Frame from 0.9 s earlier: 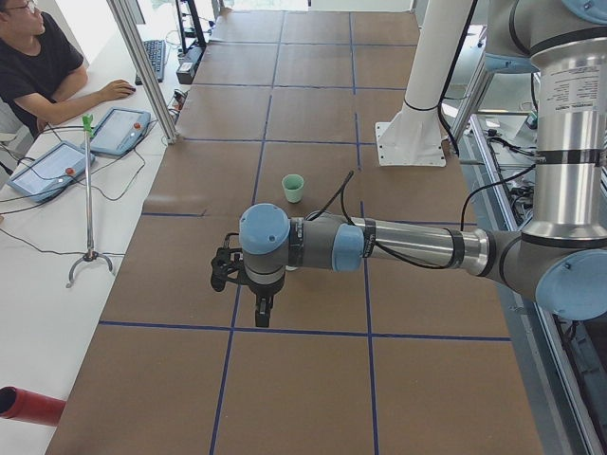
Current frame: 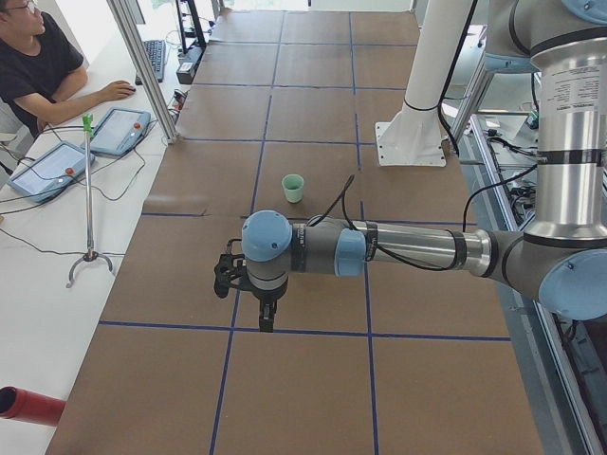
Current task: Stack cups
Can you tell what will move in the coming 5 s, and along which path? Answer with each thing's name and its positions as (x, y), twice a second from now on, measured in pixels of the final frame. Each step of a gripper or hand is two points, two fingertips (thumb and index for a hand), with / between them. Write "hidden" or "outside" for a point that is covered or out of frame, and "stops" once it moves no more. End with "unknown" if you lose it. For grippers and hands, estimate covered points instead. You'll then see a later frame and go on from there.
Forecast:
light green cup: hidden (290, 256) (290, 256) (290, 256) (290, 256) (287, 243) (278, 213) (274, 188) (286, 179) (291, 177) (293, 178)
human hand: (124, 85)/(136, 89) (124, 85)/(136, 89) (124, 85)/(136, 89) (124, 85)/(136, 89) (124, 85)/(136, 89) (119, 83)/(130, 87) (108, 77)/(118, 82) (96, 79)/(105, 86) (86, 108)/(93, 114) (83, 120)/(89, 126) (83, 121)/(89, 127)
robot's left gripper: (268, 324)/(272, 288) (262, 308)/(268, 276) (276, 282)/(275, 254) (286, 279)/(283, 253) (294, 278)/(290, 254) (294, 269)/(292, 261) (287, 229)/(287, 229) (280, 188)/(279, 188) (294, 179)/(293, 179) (298, 179)/(298, 179) (300, 179)/(299, 178)

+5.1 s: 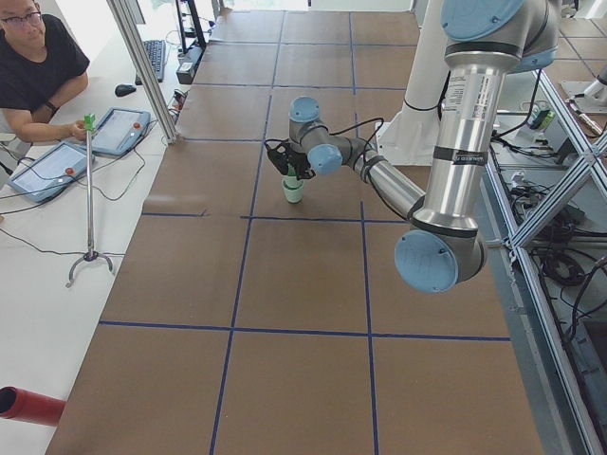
robot's left gripper: (300, 179)/(299, 179) (302, 184)/(296, 177) (296, 187)/(284, 168) (278, 237)/(274, 211) (273, 318)/(277, 285) (258, 329)/(262, 292) (269, 339)/(275, 302) (289, 356)/(292, 318) (288, 356)/(291, 318) (278, 351)/(283, 313) (278, 351)/(283, 314)

